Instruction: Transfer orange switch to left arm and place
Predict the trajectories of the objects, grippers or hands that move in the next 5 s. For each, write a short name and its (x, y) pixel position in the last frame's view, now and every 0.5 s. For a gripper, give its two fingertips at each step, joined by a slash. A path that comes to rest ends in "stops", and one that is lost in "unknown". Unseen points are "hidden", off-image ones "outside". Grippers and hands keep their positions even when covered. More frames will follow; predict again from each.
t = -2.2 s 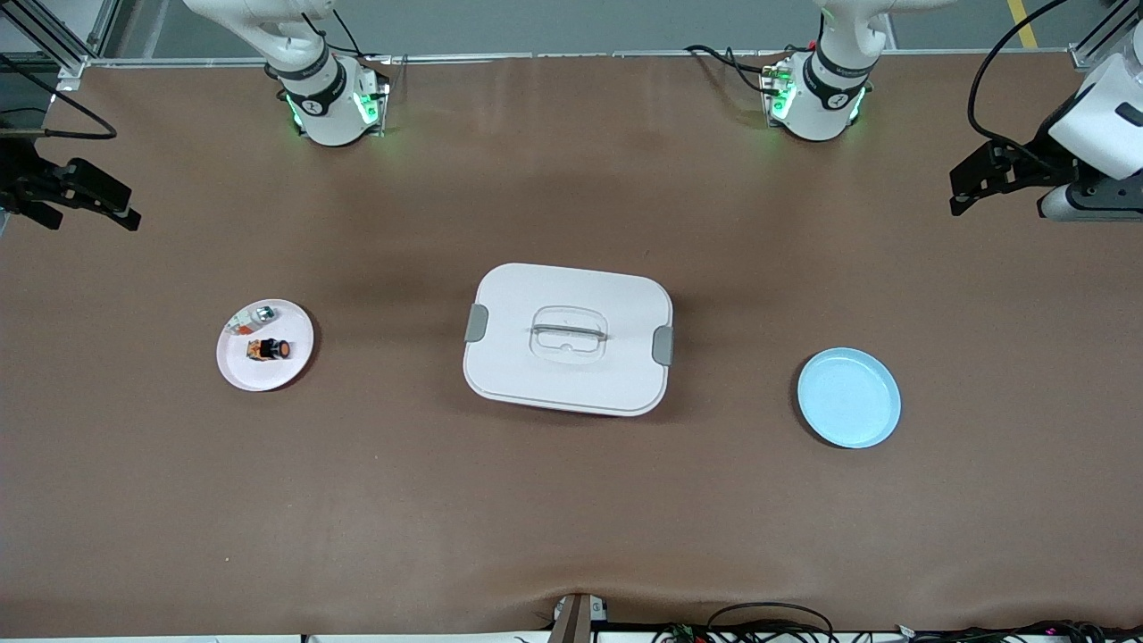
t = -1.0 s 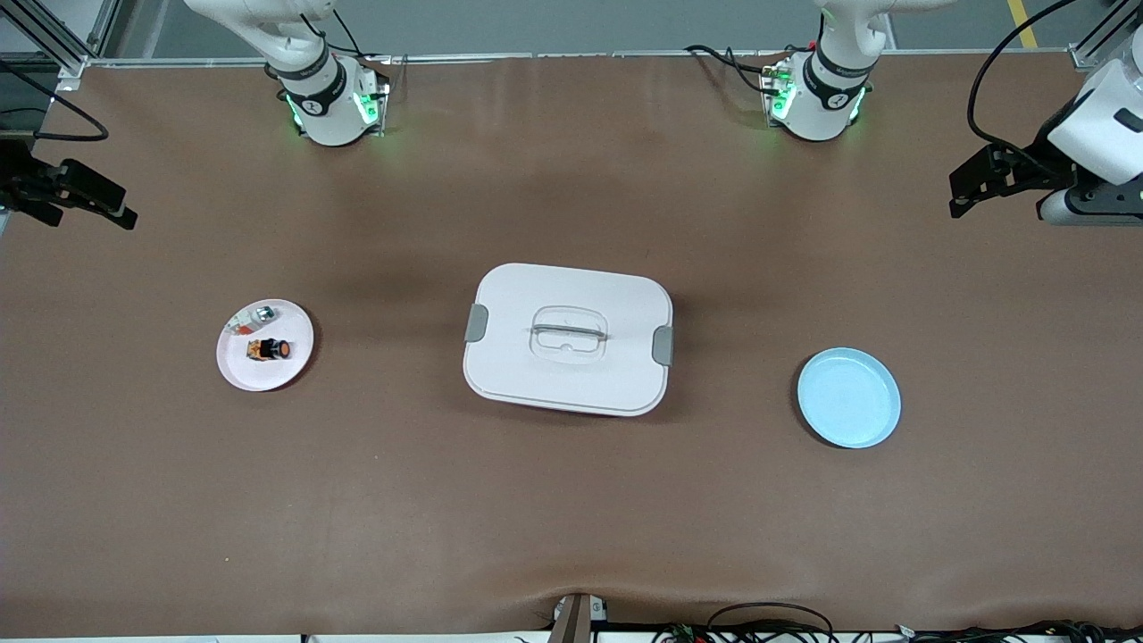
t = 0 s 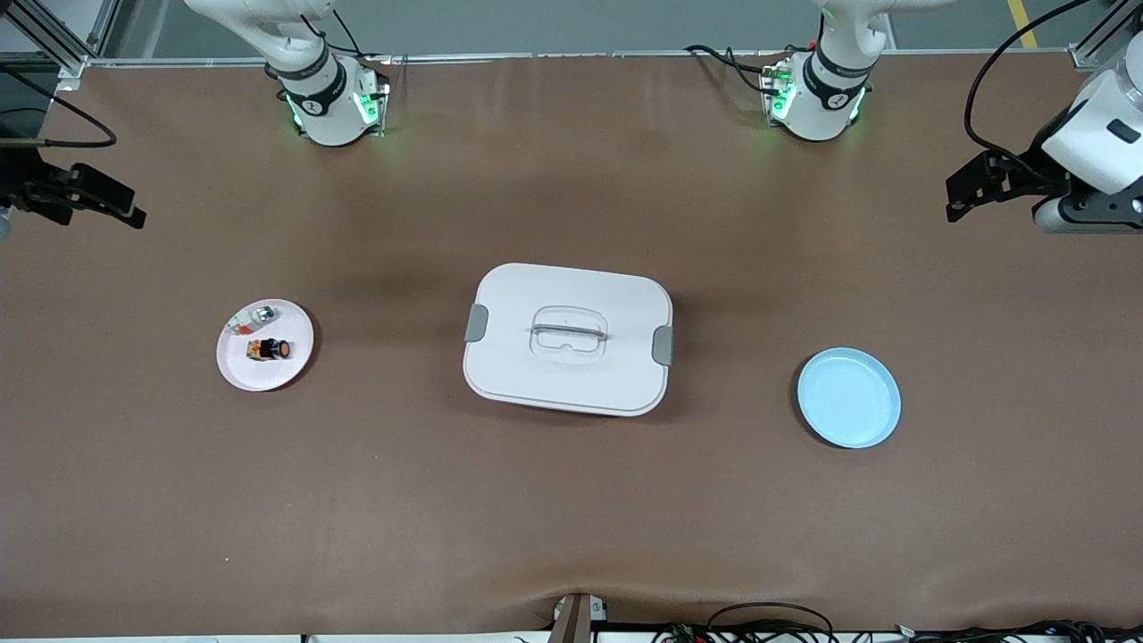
robot's right gripper: (73, 219)/(141, 222) (97, 245)/(160, 249) (104, 268)/(164, 273) (120, 297)/(176, 303) (158, 332)/(210, 338) (186, 351)/(233, 354) (206, 358)/(251, 362) (225, 353)/(268, 356) (233, 353)/(276, 353) (238, 352)/(280, 353) (243, 351)/(285, 350)

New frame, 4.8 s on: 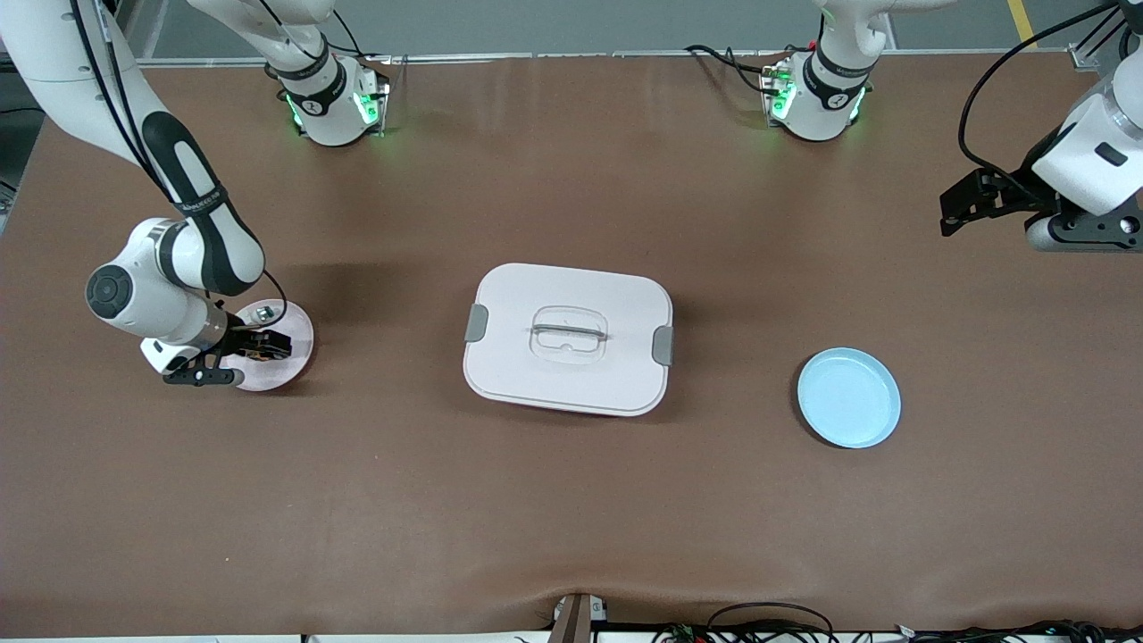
orange and black switch: (270, 350) (270, 346) (271, 345) (272, 341) (317, 339) (363, 331) (409, 323) (451, 317) (478, 320) (505, 324) (527, 327)
robot's left gripper: (946, 230)/(1023, 232) (945, 232)/(1022, 234) (944, 233)/(1021, 235) (933, 235)/(1010, 238) (897, 228)/(970, 237) (787, 206)/(852, 225) (642, 227)/(699, 250) (548, 275)/(592, 293) (520, 295)/(554, 306) (508, 311)/(539, 319) (511, 316)/(542, 324)
robot's right gripper: (243, 351)/(285, 350) (248, 351)/(283, 349) (253, 348)/(284, 347) (255, 339)/(286, 343) (304, 331)/(333, 343) (362, 325)/(390, 347) (415, 312)/(439, 343) (451, 304)/(468, 342) (478, 309)/(489, 353) (506, 316)/(514, 361) (527, 315)/(534, 362)

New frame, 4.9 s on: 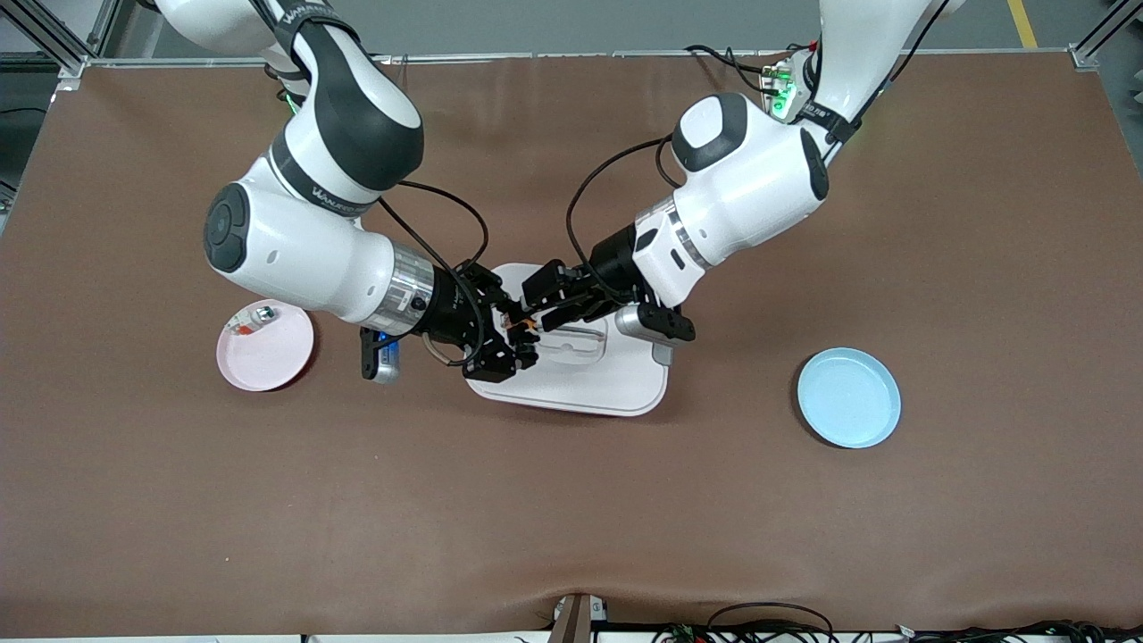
orange and black switch: (525, 327) (536, 329) (536, 330) (548, 345) (593, 376) (686, 387) (777, 384) (838, 382) hidden hidden (867, 395)
robot's left gripper: (511, 316)/(542, 324) (513, 321)/(541, 328) (518, 324)/(535, 329) (524, 331)/(541, 336) (566, 359)/(584, 364) (681, 372)/(702, 376) (795, 374)/(817, 376) (839, 369)/(860, 372) (852, 366)/(871, 374) (878, 370)/(892, 384) (878, 384)/(887, 401)
robot's right gripper: (523, 315)/(531, 361) (538, 314)/(545, 361) (538, 313)/(544, 361) (533, 307)/(541, 370) (491, 312)/(510, 371) (403, 316)/(436, 363) (309, 327)/(352, 361) (219, 331)/(267, 354) (127, 328)/(186, 335) (101, 301)/(167, 305) (107, 300)/(172, 303)

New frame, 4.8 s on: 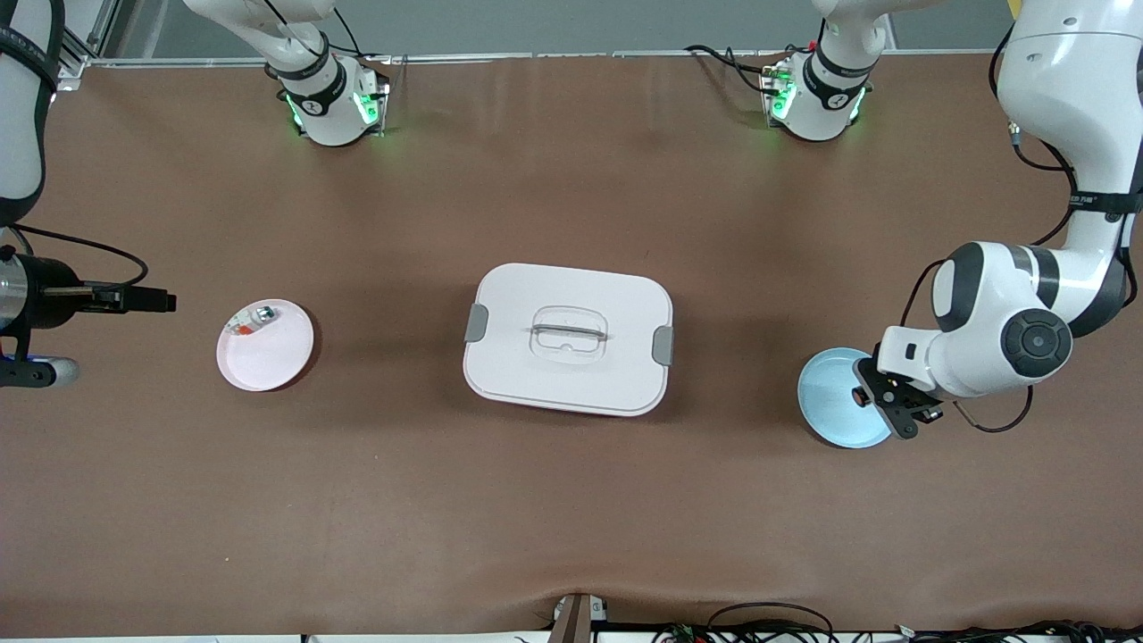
robot's left gripper: (876, 379)/(887, 396) (874, 390)/(881, 407) (858, 392)/(863, 409) (855, 389)/(859, 405) (864, 384)/(884, 429) (868, 377)/(912, 416) (886, 362)/(946, 386) (907, 357)/(976, 366) (917, 349)/(985, 342) (948, 329)/(1020, 318) (969, 291)/(1046, 279)
robot's right gripper: (107, 300)/(172, 303) (107, 303)/(172, 305) (90, 295)/(158, 298) (53, 269)/(125, 274) (54, 269)/(127, 273) (40, 250)/(115, 254) (54, 239)/(128, 242) (67, 228)/(140, 231) (82, 224)/(155, 224) stops

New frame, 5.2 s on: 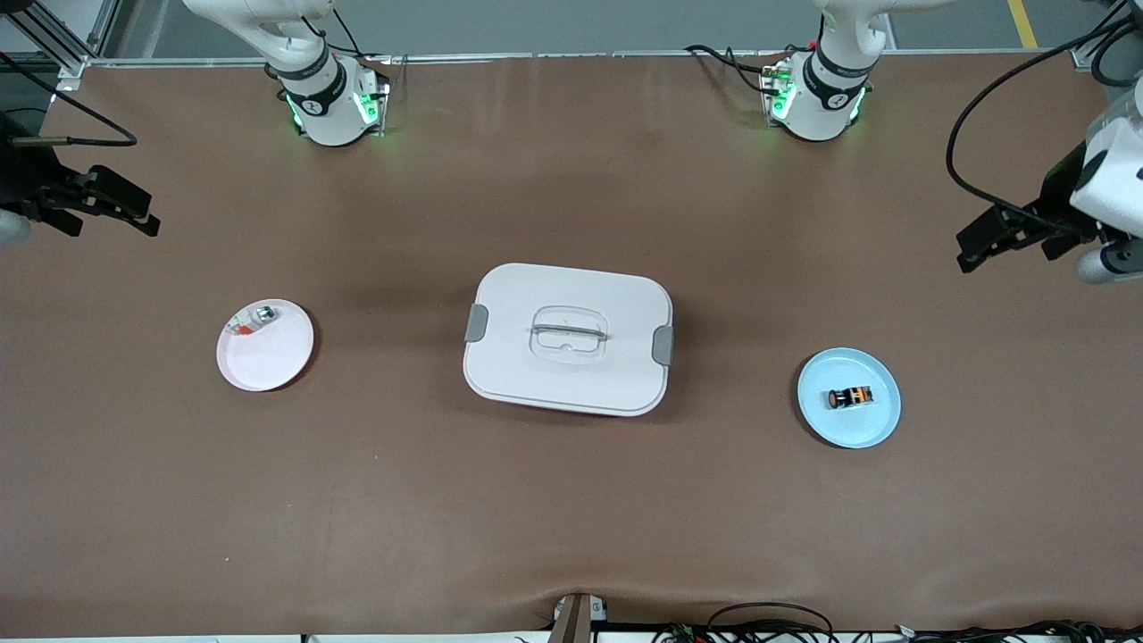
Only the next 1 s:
robot's left gripper: (965, 268)/(1042, 256) (961, 236)/(1039, 227) (959, 209)/(1036, 203)

